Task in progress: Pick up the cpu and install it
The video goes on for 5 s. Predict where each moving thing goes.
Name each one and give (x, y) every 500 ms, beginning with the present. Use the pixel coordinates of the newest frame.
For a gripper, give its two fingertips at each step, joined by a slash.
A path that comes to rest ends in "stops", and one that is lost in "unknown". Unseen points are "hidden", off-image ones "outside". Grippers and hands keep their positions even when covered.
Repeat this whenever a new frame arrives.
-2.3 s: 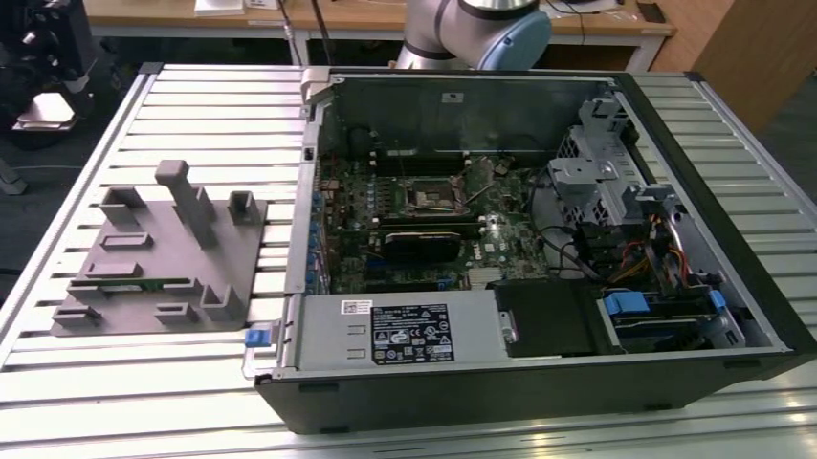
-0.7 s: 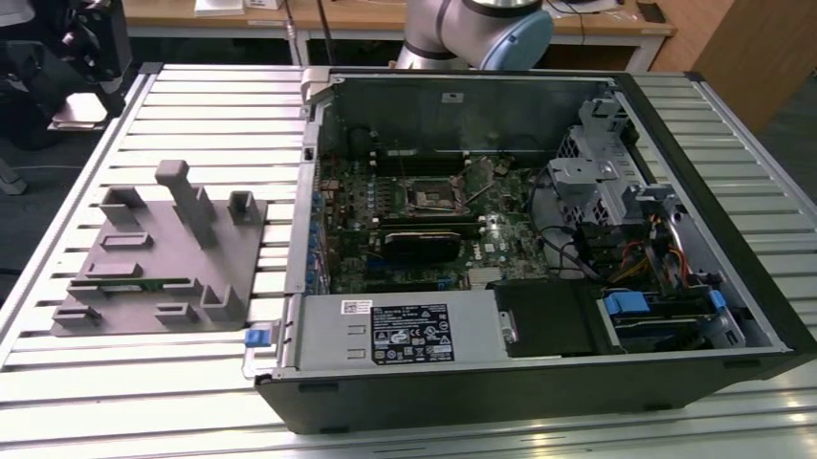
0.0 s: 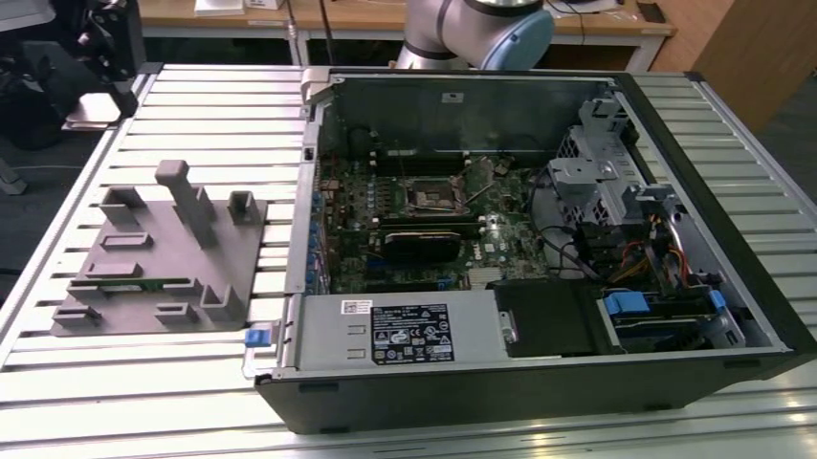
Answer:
silver square CPU: (93, 111) (104, 111) (114, 111) (124, 111) (133, 111) (141, 111) (149, 111) (158, 111) (168, 111) (178, 111) (188, 111)
gripper: (141, 135)/(93, 135) (150, 135)/(102, 135) (160, 134)/(112, 134) (168, 134)/(120, 134) (175, 134)/(127, 134) (182, 134)/(135, 134) (191, 134)/(143, 134) (199, 134)/(151, 133) (208, 133)/(161, 133) (218, 133)/(170, 133) (227, 133)/(179, 133)

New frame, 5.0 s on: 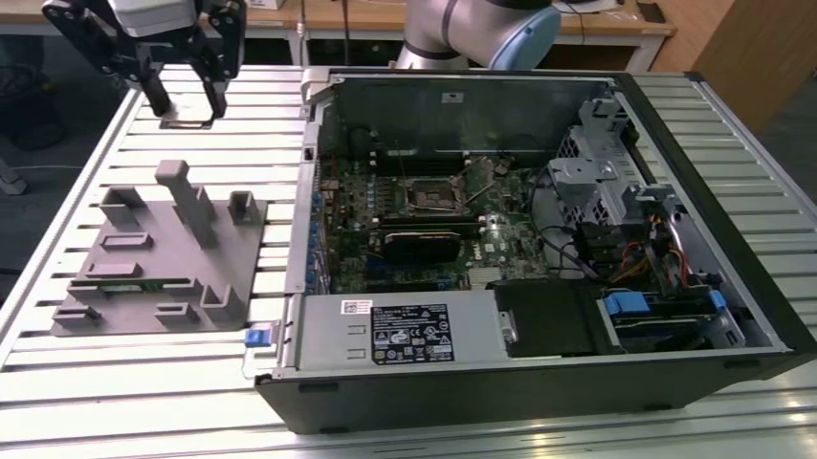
silver square CPU: (188, 111) (200, 111) (216, 110) (236, 109) (251, 109) (268, 108) (283, 107) (296, 107) (308, 106) (320, 106) (335, 105)
gripper: (227, 133)/(179, 133) (236, 133)/(189, 132) (253, 132)/(206, 132) (270, 132)/(224, 131) (285, 130)/(239, 130) (302, 129)/(256, 128) (314, 128)/(269, 127) (326, 127)/(281, 126) (338, 127)/(293, 126) (348, 126)/(303, 125) (360, 126)/(316, 124)

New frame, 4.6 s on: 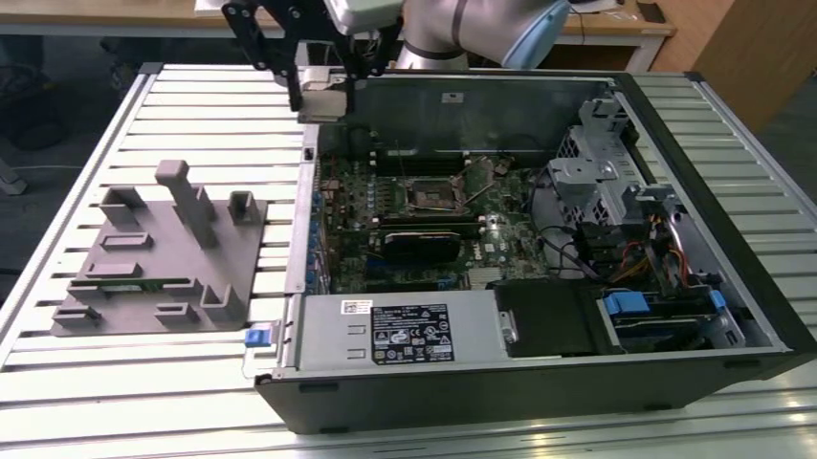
silver square CPU: (323, 106) (338, 105) (352, 104) (365, 103) (376, 104) (387, 104) (400, 105) (419, 105) (435, 103) (448, 101) (452, 101)
gripper: (350, 126)/(305, 125) (363, 126)/(318, 124) (379, 125)/(335, 123) (389, 123)/(345, 122) (400, 123)/(357, 121) (412, 124)/(369, 122) (422, 123)/(379, 123) (439, 122)/(397, 123) (456, 120)/(414, 120) (467, 117)/(426, 117) (472, 116)/(432, 117)

